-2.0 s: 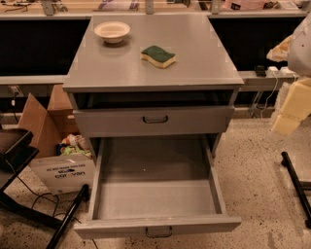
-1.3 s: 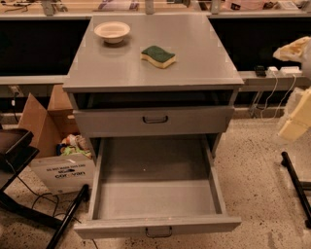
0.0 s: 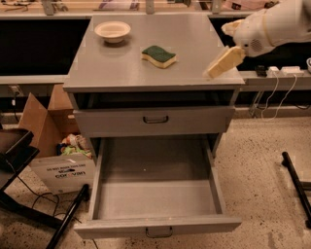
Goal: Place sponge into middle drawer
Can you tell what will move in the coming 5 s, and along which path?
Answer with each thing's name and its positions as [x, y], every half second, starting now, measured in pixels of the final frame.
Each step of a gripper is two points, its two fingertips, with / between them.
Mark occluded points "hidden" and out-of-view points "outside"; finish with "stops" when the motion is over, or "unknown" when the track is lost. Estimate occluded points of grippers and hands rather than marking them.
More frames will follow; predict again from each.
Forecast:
green and yellow sponge: [158, 56] [158, 56] [158, 56] [158, 56] [158, 56] [158, 56] [160, 51] [174, 45] [190, 56] [207, 75] [223, 112]
robot gripper with yellow fingers: [206, 76]/[223, 28] [195, 75]/[214, 34] [181, 73]/[200, 36] [158, 68]/[178, 37] [148, 67]/[167, 40] [145, 67]/[162, 45] [148, 61]/[161, 44] [163, 58]/[176, 39] [181, 69]/[193, 48] [199, 88]/[210, 66] [216, 125]/[225, 102]

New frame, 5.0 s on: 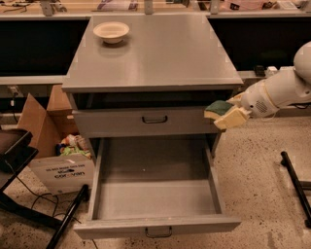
green and yellow sponge: [223, 112] [211, 122] [189, 157] [183, 166] [183, 165] [173, 169] [163, 172] [159, 173] [158, 173] [159, 175] [159, 178]
robot gripper with yellow fingers: [216, 125]/[225, 102] [204, 135]/[213, 113] [183, 168]/[191, 148] [177, 177]/[186, 158] [176, 176]/[186, 158] [166, 179]/[175, 162] [156, 180]/[165, 165] [152, 182]/[162, 167] [152, 183]/[161, 167] [152, 185]/[163, 167] [153, 190]/[169, 165]

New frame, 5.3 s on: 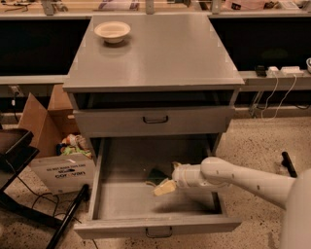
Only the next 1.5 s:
robot gripper with yellow fingers: [154, 193]/[173, 163] [158, 203]/[179, 174] [162, 212]/[184, 184] [165, 218]/[187, 191]

